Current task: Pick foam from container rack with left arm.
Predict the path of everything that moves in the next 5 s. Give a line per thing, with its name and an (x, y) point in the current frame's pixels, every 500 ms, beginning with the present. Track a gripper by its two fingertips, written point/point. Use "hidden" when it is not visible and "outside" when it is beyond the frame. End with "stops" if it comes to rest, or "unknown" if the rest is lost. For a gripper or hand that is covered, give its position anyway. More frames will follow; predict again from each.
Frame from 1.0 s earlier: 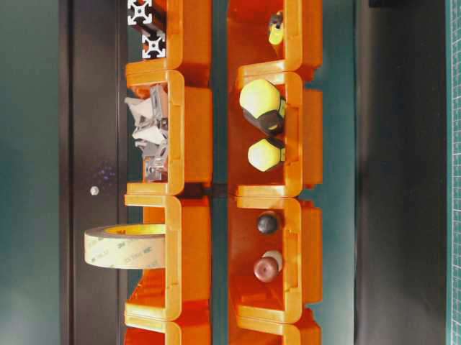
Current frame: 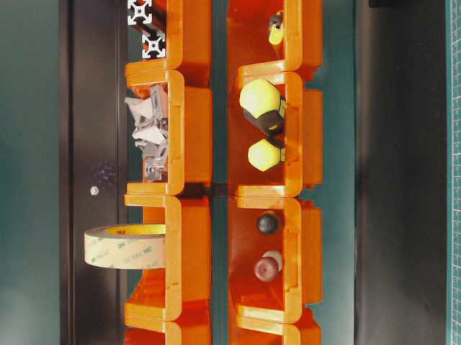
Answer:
roll of 3M foam tape: (133, 247) (133, 247) (133, 247) (133, 247) (124, 247) (79, 231) (45, 246) (154, 264) (260, 263) (259, 257) (264, 257)
black gripper: outside outside (37, 234)/(99, 270) (67, 212)/(119, 260) (83, 211)/(106, 245) (27, 203)/(44, 228) outside (274, 305)/(284, 332) (279, 304)/(292, 327) (279, 299)/(292, 323) (286, 293)/(300, 319)

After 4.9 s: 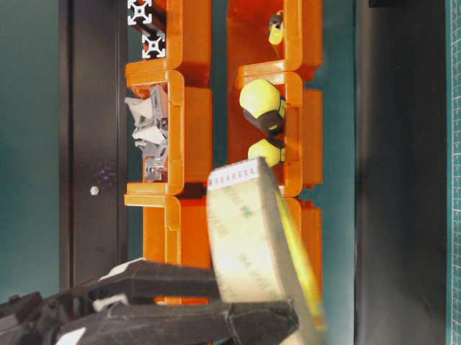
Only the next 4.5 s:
black gripper: (284, 293)/(297, 316) (299, 293)/(316, 337) (226, 304)/(240, 344) outside outside outside outside outside outside outside

